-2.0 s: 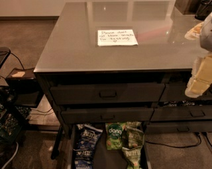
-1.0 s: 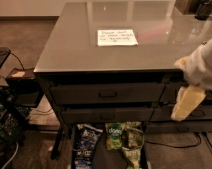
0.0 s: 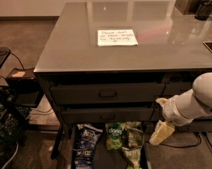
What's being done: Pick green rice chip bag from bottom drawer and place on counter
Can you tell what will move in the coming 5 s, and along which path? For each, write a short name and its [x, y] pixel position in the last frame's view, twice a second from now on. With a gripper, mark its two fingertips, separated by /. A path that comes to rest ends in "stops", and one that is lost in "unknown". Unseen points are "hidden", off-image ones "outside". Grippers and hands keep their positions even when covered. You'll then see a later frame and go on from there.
robot gripper: [156, 100]/[152, 143] [150, 106]/[146, 147] [144, 112]/[141, 151] [139, 117]/[136, 154] [136, 119]/[133, 155] [132, 120]/[128, 155] [126, 121]/[123, 152] [124, 124]/[120, 153] [125, 125]/[119, 153] [125, 126]/[118, 153] [124, 127]/[116, 152]

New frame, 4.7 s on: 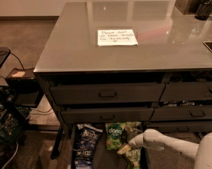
green rice chip bag: [115, 136] [115, 136] [115, 136] [115, 136] [115, 136] [115, 136] [115, 136] [114, 137] [111, 138] [109, 139] [109, 139]
robot gripper: [125, 127]/[118, 153] [124, 127]/[115, 152] [123, 128]/[113, 152] [122, 128]/[111, 152] [122, 129]/[111, 150] [123, 129]/[111, 148] [123, 130]/[111, 147] [120, 132]/[110, 146] [116, 134]/[111, 144] [113, 135]/[111, 143] [113, 135]/[111, 143]

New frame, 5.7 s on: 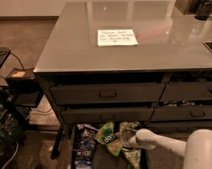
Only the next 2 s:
green rice chip bag: [109, 139] [107, 140] [105, 140] [97, 140] [87, 139]
robot gripper: [114, 134]/[111, 144] [111, 135]/[108, 146] [109, 136]/[106, 146] [102, 136]/[99, 146] [93, 134]/[90, 145]

